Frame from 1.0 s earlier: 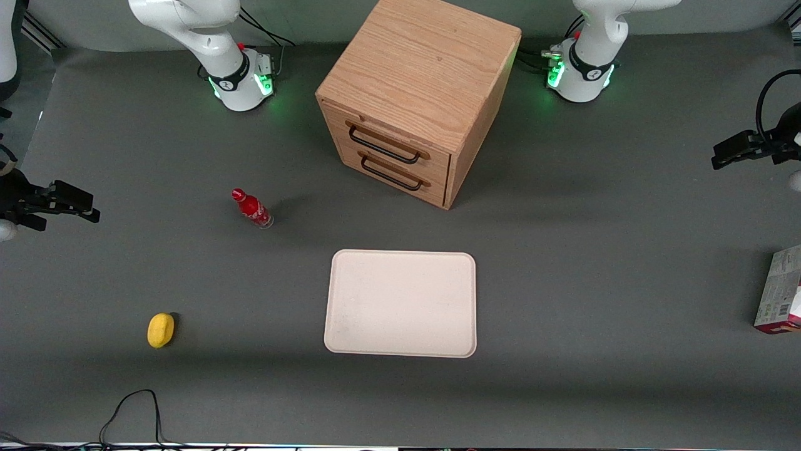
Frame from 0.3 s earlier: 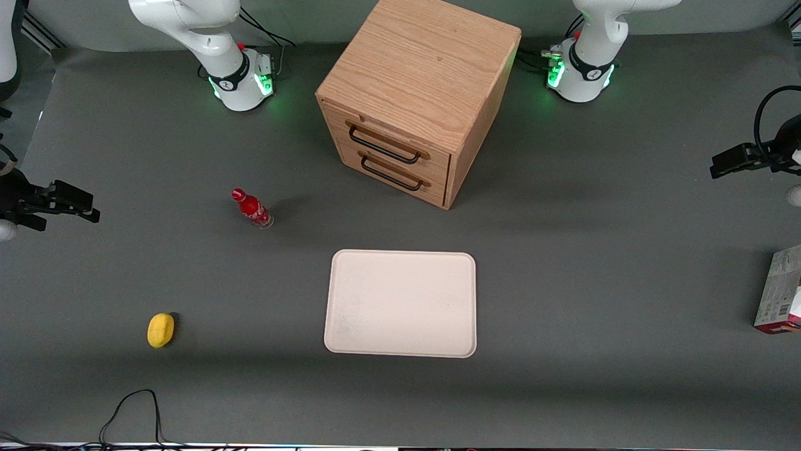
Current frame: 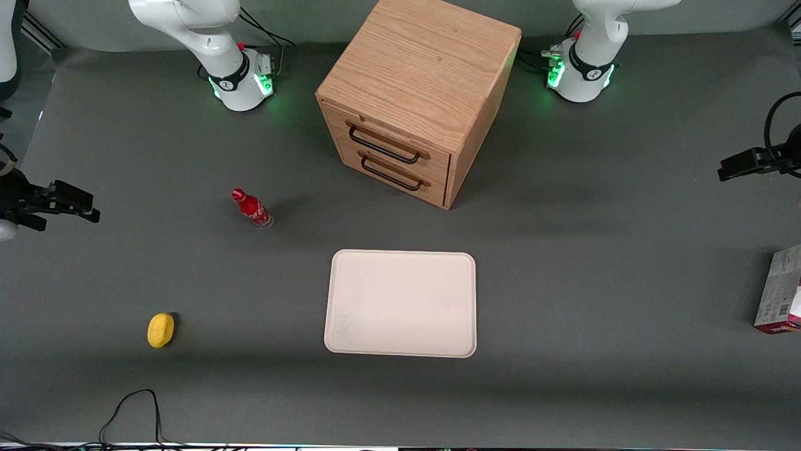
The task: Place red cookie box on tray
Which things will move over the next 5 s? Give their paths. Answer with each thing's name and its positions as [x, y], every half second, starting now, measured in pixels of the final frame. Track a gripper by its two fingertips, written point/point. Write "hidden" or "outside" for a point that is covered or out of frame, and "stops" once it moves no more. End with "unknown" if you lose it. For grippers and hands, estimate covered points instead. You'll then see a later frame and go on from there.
red cookie box: [789, 289] [789, 289] [789, 289] [789, 289] [789, 289] [789, 289] [789, 286] [789, 281] [791, 240] [774, 184] [698, 187]
gripper: [723, 175]/[778, 168] [780, 194]/outside outside outside [784, 270]/outside [776, 270]/outside [785, 277]/[794, 280] [790, 277]/[792, 277] outside [793, 166]/[795, 166] [710, 175]/[711, 175]

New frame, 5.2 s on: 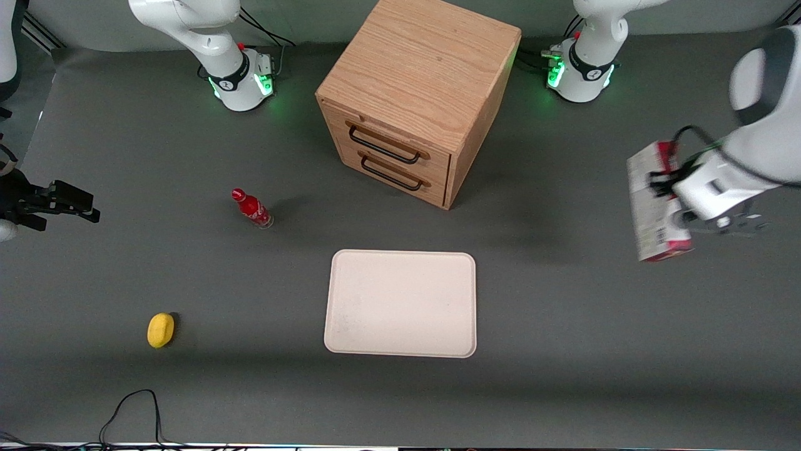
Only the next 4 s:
red cookie box: [660, 200] [525, 271] [480, 295] [470, 298] [465, 298] stops
gripper: [656, 194]/[658, 194] [521, 265]/[523, 265] [472, 289]/[473, 289] [466, 292]/[467, 292] [461, 293]/[464, 293] [450, 293]/[479, 293] [509, 285]/[552, 284] [634, 231]/[684, 229] [684, 175]/[737, 167]

